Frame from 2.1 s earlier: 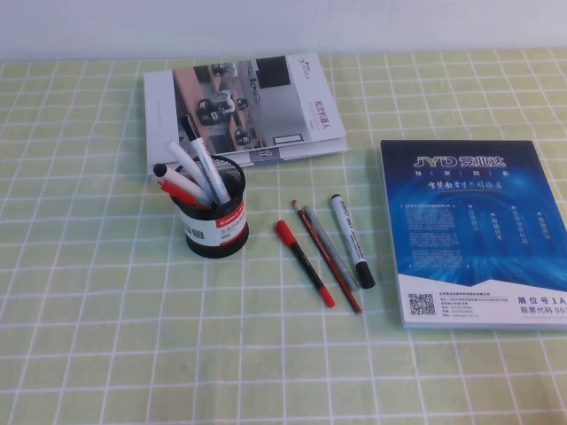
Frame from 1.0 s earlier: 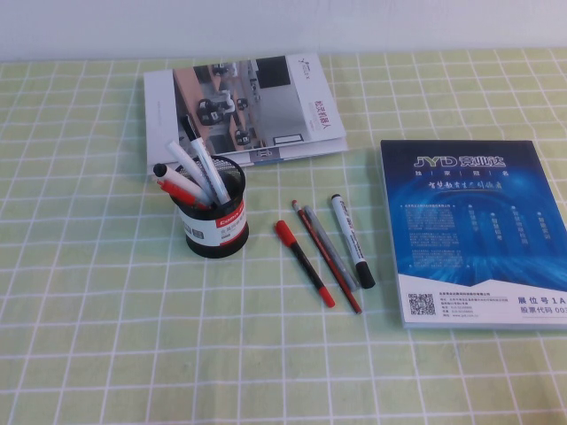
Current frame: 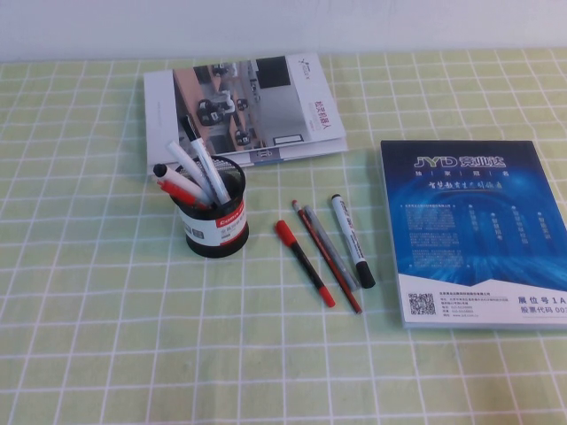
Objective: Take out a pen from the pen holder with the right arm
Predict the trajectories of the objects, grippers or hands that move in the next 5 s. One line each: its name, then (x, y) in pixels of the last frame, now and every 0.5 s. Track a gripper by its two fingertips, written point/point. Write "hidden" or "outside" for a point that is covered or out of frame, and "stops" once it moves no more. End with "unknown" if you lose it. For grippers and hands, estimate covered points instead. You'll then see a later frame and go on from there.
white marker with black cap: (210, 168) (210, 168) (210, 168) (210, 168) (210, 168) (210, 168) (210, 168) (210, 168) (210, 168) (216, 169) (221, 144)
black robot gripper: outside outside (468, 290)/(466, 264) (330, 258)/(336, 234) (232, 194)/(247, 163) (182, 144)/(198, 113) (168, 145)/(184, 113) (168, 150)/(185, 117) (169, 155)/(186, 122) (170, 157)/(182, 135) (166, 128)/(176, 112)

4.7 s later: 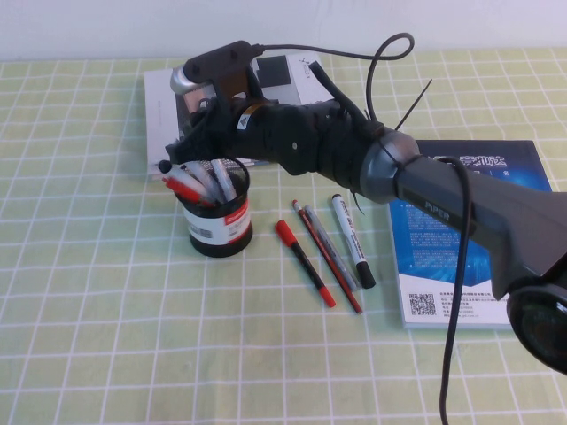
white marker with black cap: (220, 169) (223, 127) (239, 105) (307, 159) (342, 204) (364, 229) stops
black robot gripper: (169, 157)/(179, 142) (164, 109)/(174, 93) (173, 78)/(182, 62) (236, 120)/(243, 103) (278, 161)/(283, 146) (307, 186)/(310, 172) (311, 188)/(313, 175) (310, 193)/(319, 176) (304, 175)/(326, 151) (379, 189)/(383, 166) (467, 280)/(459, 244)

